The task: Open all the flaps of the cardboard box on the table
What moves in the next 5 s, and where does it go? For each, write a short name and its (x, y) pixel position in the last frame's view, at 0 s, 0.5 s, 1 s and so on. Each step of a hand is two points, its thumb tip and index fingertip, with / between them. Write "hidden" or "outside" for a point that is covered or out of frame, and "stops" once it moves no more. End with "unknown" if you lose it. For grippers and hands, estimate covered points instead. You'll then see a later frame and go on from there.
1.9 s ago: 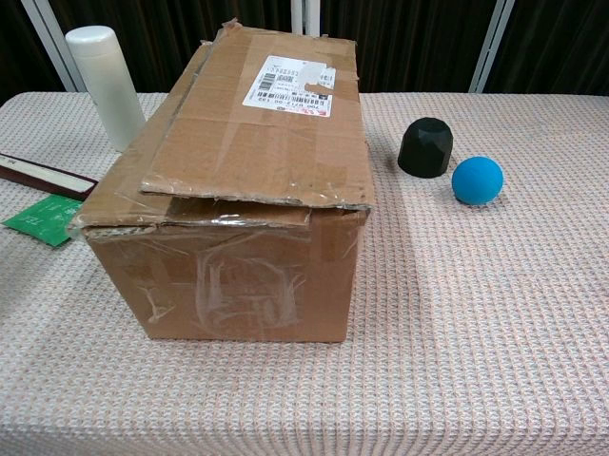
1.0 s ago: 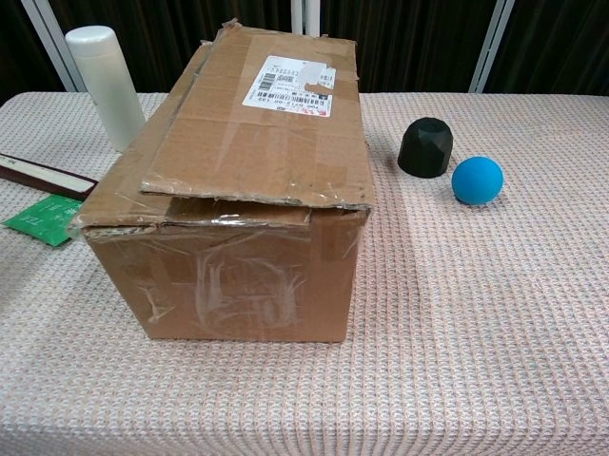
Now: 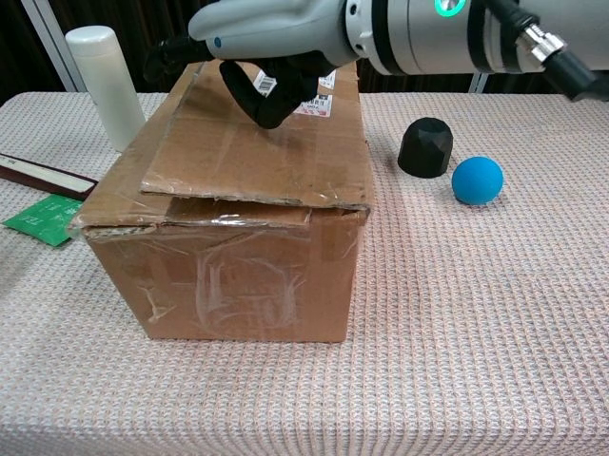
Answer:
left robot hand: outside outside outside outside outside outside outside (383, 73)/(419, 0) (378, 103)/(409, 68) (344, 99)/(371, 74) (316, 63)/(327, 54)
right robot hand: (227, 66)/(150, 76) (220, 51)/(187, 105) (269, 0)/(233, 0) outside outside outside outside outside outside outside outside

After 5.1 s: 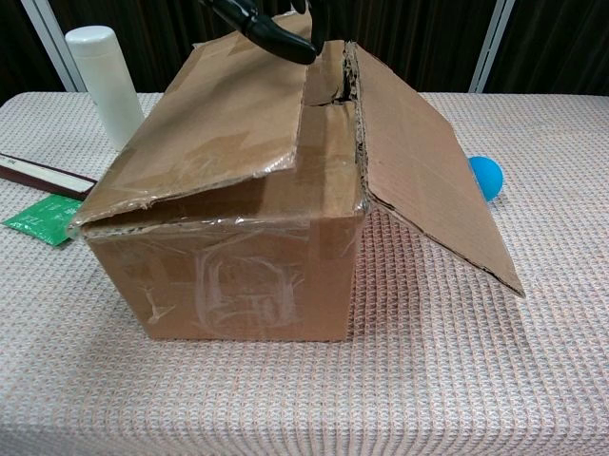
brown cardboard box: (248, 186) (223, 172) (219, 169) (219, 169) (220, 172) (224, 175) (224, 175) (224, 175) (228, 176) (230, 176) (227, 171)
left robot hand: (310, 55)/(319, 49) outside outside outside outside outside (221, 46)/(252, 59) (210, 53)/(235, 67) (212, 35)/(239, 63) (217, 0)/(254, 34) outside

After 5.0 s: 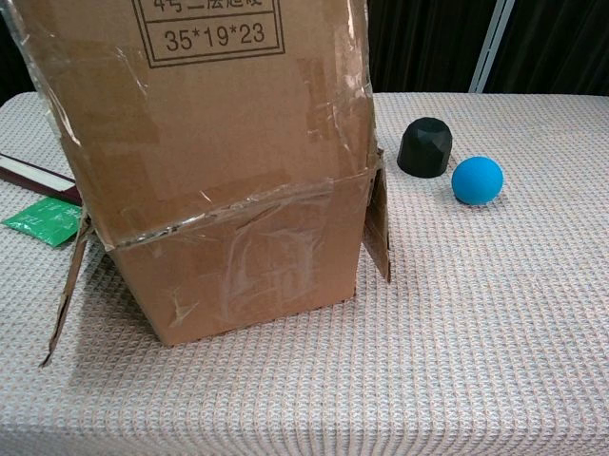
brown cardboard box: (227, 171) (227, 171) (235, 198) (235, 201) stops
left robot hand: outside outside (253, 40)/(146, 91) outside (182, 72)/(228, 0) (219, 116)/(269, 11) (221, 102)/(267, 4) (207, 50)/(247, 0) outside outside outside

